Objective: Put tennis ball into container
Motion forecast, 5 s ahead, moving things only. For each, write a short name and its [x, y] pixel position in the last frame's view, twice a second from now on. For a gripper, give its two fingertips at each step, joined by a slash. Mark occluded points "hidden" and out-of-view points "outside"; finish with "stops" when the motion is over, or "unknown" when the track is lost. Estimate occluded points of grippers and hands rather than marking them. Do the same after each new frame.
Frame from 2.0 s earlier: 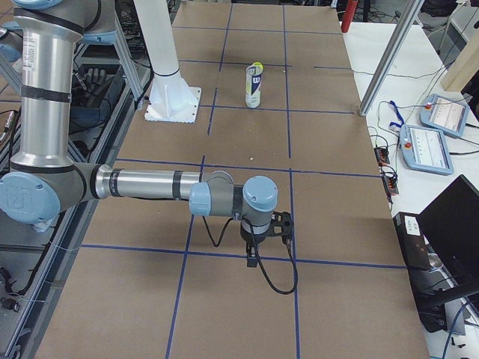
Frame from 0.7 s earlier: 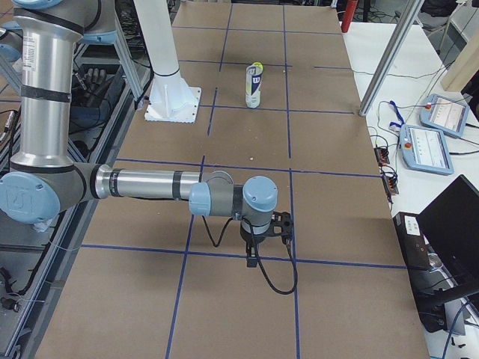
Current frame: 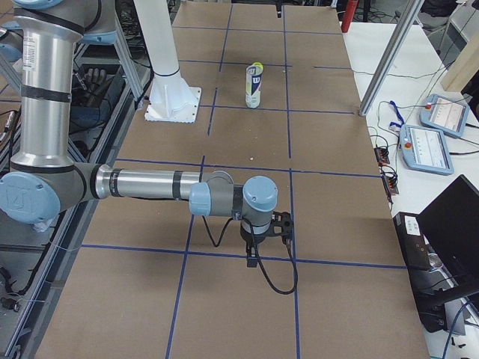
yellow tennis ball: [257, 68] [257, 68] [257, 68] [257, 68] [257, 68] [258, 64] [259, 57] [260, 50] [260, 49] [258, 58] [256, 67]
robot's left gripper: [279, 17]/[278, 22] [272, 38]/[273, 44] [265, 56]/[267, 62] [259, 67]/[261, 74] [256, 70]/[258, 77] [257, 69]/[258, 74] [262, 57]/[263, 62] [259, 49]/[262, 55] [259, 57]/[264, 63] [256, 63]/[261, 69] [252, 62]/[258, 71]

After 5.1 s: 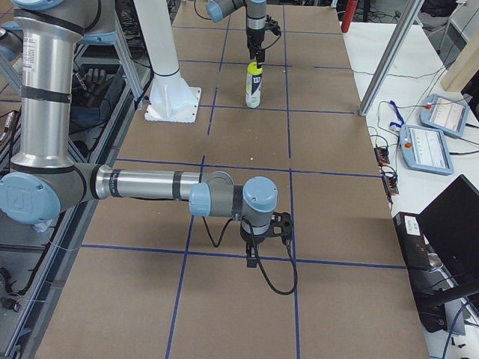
robot's left gripper: [252, 61]/[258, 70] [253, 50]/[258, 58] [275, 28]/[276, 36] [287, 5]/[283, 12] outside outside outside stops

